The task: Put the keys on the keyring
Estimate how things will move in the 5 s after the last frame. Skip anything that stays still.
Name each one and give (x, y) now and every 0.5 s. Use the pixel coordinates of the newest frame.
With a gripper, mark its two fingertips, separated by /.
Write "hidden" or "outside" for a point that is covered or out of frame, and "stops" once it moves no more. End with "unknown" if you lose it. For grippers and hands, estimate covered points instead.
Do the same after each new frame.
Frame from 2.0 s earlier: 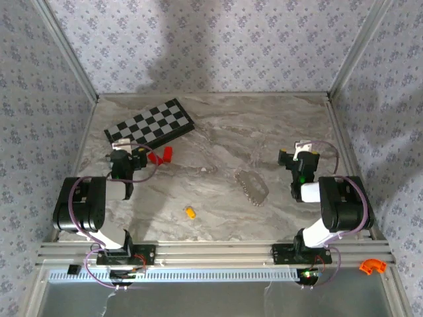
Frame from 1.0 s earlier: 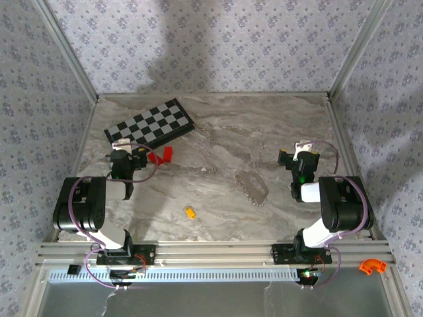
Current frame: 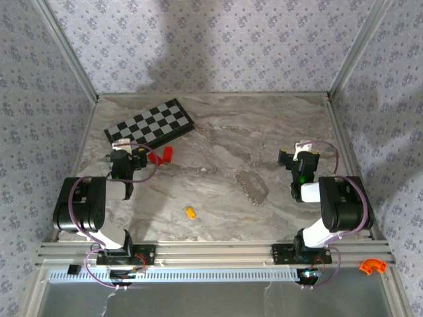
robot's left gripper: (116, 154)/(138, 150) (116, 154)/(138, 150) (116, 154)/(138, 150) (120, 141)/(144, 137) (156, 157)/(177, 155) (193, 175)/(210, 183) (203, 176)/(218, 186) (201, 180)/(216, 190) (199, 180)/(214, 191) stops
robot's right gripper: (286, 150)/(309, 153) (286, 150)/(309, 153) (286, 150)/(309, 153) (280, 141)/(304, 143) (260, 164)/(284, 164) (253, 198)/(272, 198) (267, 209)/(278, 211) (264, 208)/(274, 209) (258, 204)/(268, 204) stops

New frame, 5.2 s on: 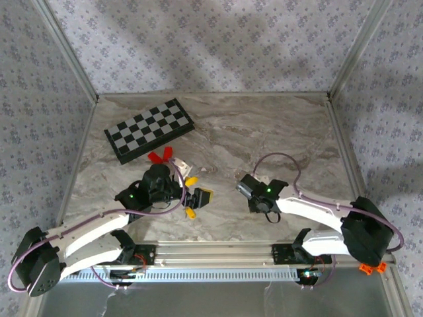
metal keyring plate with rings: (252, 187) (252, 187) (252, 187) (252, 187) hidden hidden hidden hidden hidden hidden (240, 191)
robot's right gripper: (255, 204)/(266, 203) (262, 207)/(273, 207) (258, 206)/(268, 205) (258, 203)/(265, 202) (260, 203)/(265, 202) (261, 204)/(264, 203) (260, 203)/(264, 202) (262, 203)/(264, 203) (261, 202)/(261, 202) (241, 201)/(241, 201) (239, 209)/(239, 209)

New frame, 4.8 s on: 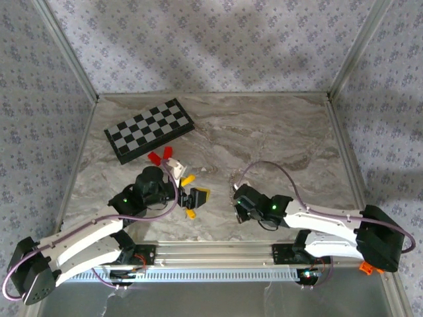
metal keyring plate with rings: (241, 190) (240, 192) (240, 193) (241, 193) (241, 193) (235, 195) (225, 199) (225, 213) (223, 216) (217, 207) (217, 213)
robot's left gripper: (195, 178)/(209, 190) (196, 177)/(210, 189) (196, 177)/(210, 189) (196, 177)/(210, 189) (195, 176)/(210, 189) (195, 176)/(209, 189) (197, 173)/(208, 188) (206, 185)/(207, 197) (210, 195)/(209, 204) (213, 206)/(211, 215) (215, 207)/(214, 216)
robot's right gripper: (238, 207)/(239, 207) (240, 210)/(241, 210) (244, 212)/(245, 212) (245, 214)/(248, 213) (245, 213)/(246, 212) (243, 210)/(244, 210) (230, 201)/(230, 201) (223, 204)/(223, 204) (223, 202)/(223, 202) (221, 207)/(221, 207) (220, 209)/(220, 209)

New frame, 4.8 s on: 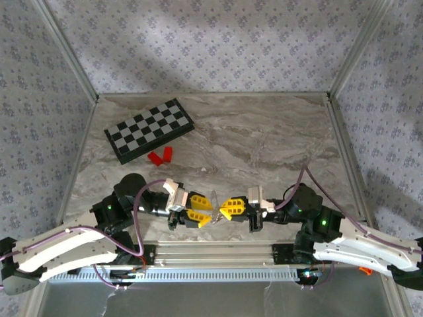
metal keyring plate with rings: (215, 208) (220, 221) (219, 220) (218, 218) (217, 218) (215, 219) (216, 212) (217, 209) (217, 204) (216, 204) (219, 209)
robot's left gripper: (213, 208)/(212, 217) (216, 206)/(215, 214) (216, 204)/(216, 213) (216, 199)/(216, 208) (218, 206)/(218, 207) (217, 200)/(217, 200) (217, 192)/(217, 192) (214, 194)/(214, 194) (215, 196)/(215, 196) (215, 196)/(215, 196) (213, 191)/(214, 198)
robot's right gripper: (221, 209)/(221, 209) (220, 210)/(220, 209) (220, 209)/(220, 208) (220, 210)/(220, 209) (220, 210)/(220, 210) (219, 210)/(220, 197) (223, 200)/(226, 191) (225, 198)/(228, 190) (220, 198)/(222, 191) (218, 197)/(219, 193) (221, 197)/(221, 196)

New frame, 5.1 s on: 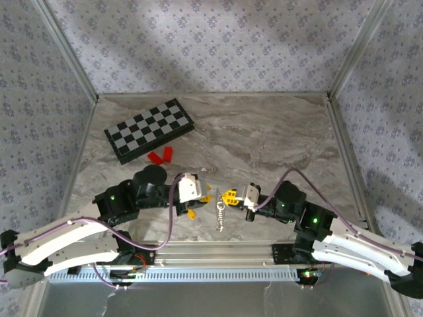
metal keyring plate with rings: (220, 210) (219, 201) (220, 204) (221, 208) (220, 208) (217, 201) (212, 196) (201, 200) (193, 200) (188, 199) (184, 197)
robot's left gripper: (210, 189)/(211, 195) (214, 187)/(215, 195) (219, 187)/(220, 194) (219, 188)/(220, 193) (220, 192)/(220, 192) (218, 190)/(218, 190) (208, 183)/(208, 183) (198, 184)/(198, 184) (191, 184)/(191, 184) (182, 185)/(183, 185) (179, 186)/(179, 186)
robot's right gripper: (223, 197)/(223, 196) (224, 192)/(224, 192) (223, 194)/(224, 194) (224, 194)/(224, 194) (223, 194)/(223, 193) (221, 197)/(223, 187) (220, 189)/(232, 166) (221, 182)/(241, 171) (215, 190)/(235, 183) (195, 206)/(211, 197) (187, 211)/(197, 196)

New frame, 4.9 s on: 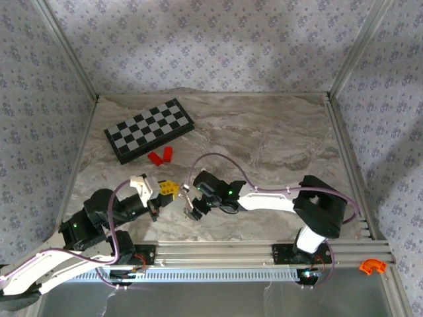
key with yellow tag: hidden hidden hidden (190, 213) (190, 213) (190, 213) (194, 214) (215, 217) (217, 218) stops
robot's right gripper: (188, 210)/(199, 195) (186, 214)/(194, 201) (184, 215)/(188, 206) (183, 214)/(186, 206) (183, 211)/(184, 208) (185, 208)/(185, 208) (191, 207)/(191, 207) (216, 211)/(216, 211) (225, 211)/(225, 211) (214, 210)/(222, 205) (219, 213)/(224, 209)

